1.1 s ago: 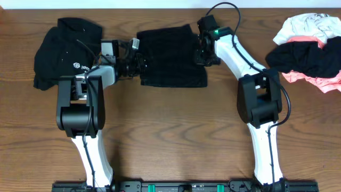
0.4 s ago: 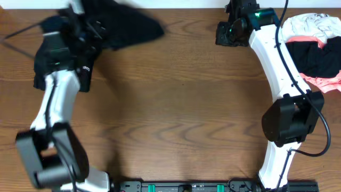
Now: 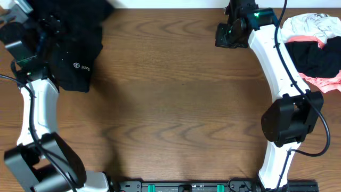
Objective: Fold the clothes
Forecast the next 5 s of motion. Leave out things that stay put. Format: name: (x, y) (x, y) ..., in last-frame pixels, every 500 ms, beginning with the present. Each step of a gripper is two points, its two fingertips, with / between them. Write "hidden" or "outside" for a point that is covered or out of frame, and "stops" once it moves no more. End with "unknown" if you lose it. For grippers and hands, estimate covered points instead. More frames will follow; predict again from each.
folded black garment with button: (71, 14) (64, 23) (72, 41) stops
robot's left gripper: (51, 8)/(53, 6) (52, 19)/(53, 17) (59, 41)/(64, 29) (50, 71)/(57, 49) (58, 67)/(58, 67) (95, 104)/(95, 104) (92, 115)/(118, 109) (92, 115)/(118, 109) (90, 116)/(117, 112) (102, 111)/(127, 112) (106, 108)/(130, 110)
robot's right gripper: (222, 42)/(222, 42) (217, 44)/(217, 44) (217, 44)/(217, 44) (217, 45)/(217, 45) (222, 54)/(222, 54) (242, 80)/(242, 80) (239, 118)/(270, 115) (239, 125)/(270, 122) stops

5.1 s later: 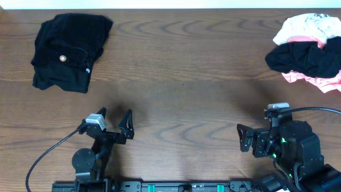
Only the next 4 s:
robot's right gripper: (239, 125)/(270, 123) (239, 127)/(270, 124) (240, 120)/(269, 118) (236, 121)/(263, 120) (234, 118)/(259, 116) stops

